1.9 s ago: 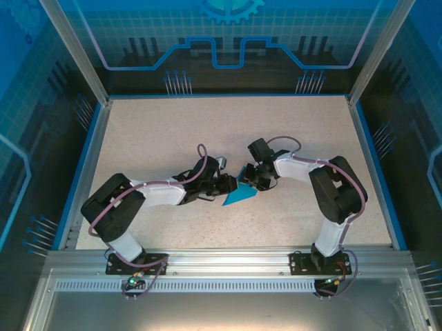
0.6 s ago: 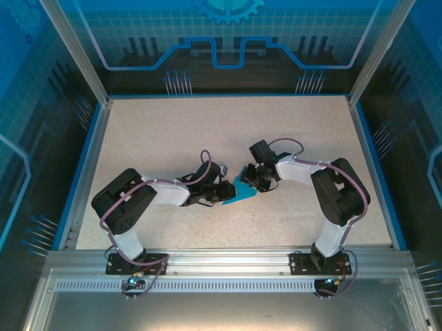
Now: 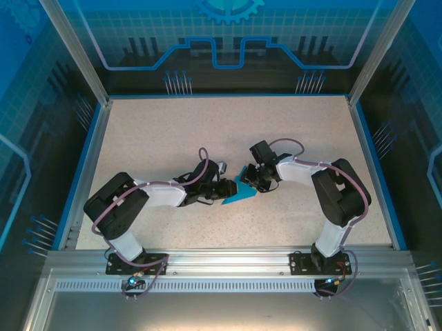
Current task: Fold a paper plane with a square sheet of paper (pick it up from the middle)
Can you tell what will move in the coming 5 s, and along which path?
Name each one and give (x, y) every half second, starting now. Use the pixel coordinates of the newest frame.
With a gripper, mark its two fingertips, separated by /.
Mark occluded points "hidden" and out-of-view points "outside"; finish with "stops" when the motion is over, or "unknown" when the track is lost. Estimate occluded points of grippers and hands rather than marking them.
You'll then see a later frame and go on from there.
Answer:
blue folded paper plane: (244, 186) (244, 186) (244, 186) (244, 186) (244, 186) (248, 185) (252, 184) stops
robot's left gripper: (231, 191)/(236, 190) (229, 193)/(235, 192) (228, 194)/(234, 193) (228, 193)/(233, 193) (230, 196)/(233, 196) (233, 196)/(234, 196) (242, 195)/(242, 195) (243, 198)/(244, 198) (241, 198)/(242, 198) (240, 197)/(241, 197) (238, 196)/(241, 195)

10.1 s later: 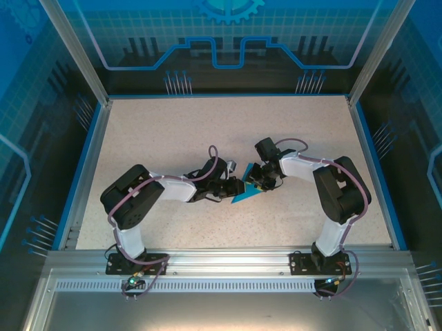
robot's right gripper: (250, 185)/(257, 189) (250, 185)/(257, 189) (250, 185)/(257, 189) (250, 185)/(257, 189) (253, 175)/(261, 179) (247, 179)/(247, 179) (246, 187)/(246, 187) (250, 183)/(250, 183) (255, 172)/(255, 172) (253, 169)/(253, 169) (252, 177)/(252, 177)

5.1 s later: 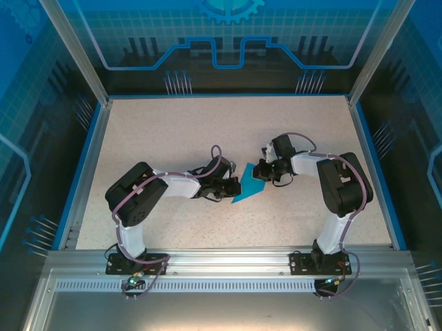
robot's right gripper: (253, 176)/(253, 176) (262, 170)/(262, 170) (263, 164)/(263, 164) (246, 183)/(246, 183) (245, 185)/(245, 185) (245, 185)/(245, 185) (245, 185)/(245, 185) (245, 185)/(245, 185) (244, 185)/(245, 185) (243, 183)/(246, 184) (241, 187)/(243, 188)

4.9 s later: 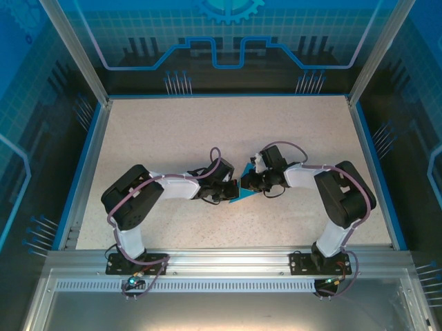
robot's left gripper: (236, 195)/(237, 195) (234, 196)/(235, 195) (232, 194)/(235, 194) (232, 200)/(235, 199) (231, 198)/(234, 198) (231, 198)/(232, 198) (226, 199)/(227, 199) (228, 194)/(230, 193) (231, 197)/(231, 197) stops

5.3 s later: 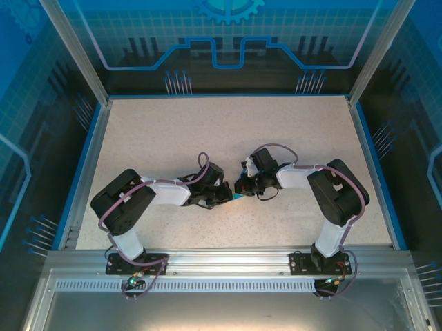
blue folded paper plane: (247, 180) (247, 180) (247, 180) (247, 180) (247, 180) (247, 180) (245, 181) (244, 181) (240, 174) (234, 162) (233, 155)
robot's left gripper: (230, 198)/(231, 198) (229, 197)/(230, 197) (228, 197)/(229, 197) (228, 198)/(228, 198) (227, 198)/(228, 198) (226, 199)/(227, 199) (222, 189)/(231, 186) (211, 187)/(228, 180) (204, 186)/(222, 178) (211, 179)/(224, 171) (222, 170)/(228, 164)
robot's right gripper: (234, 192)/(235, 192) (234, 193)/(234, 193) (234, 192)/(234, 192) (237, 189)/(238, 189) (248, 178)/(249, 178) (265, 161)/(267, 162) (256, 166)/(265, 170) (243, 177)/(251, 181) (239, 174)/(240, 175) (235, 155)/(235, 155) (233, 152)/(234, 152)

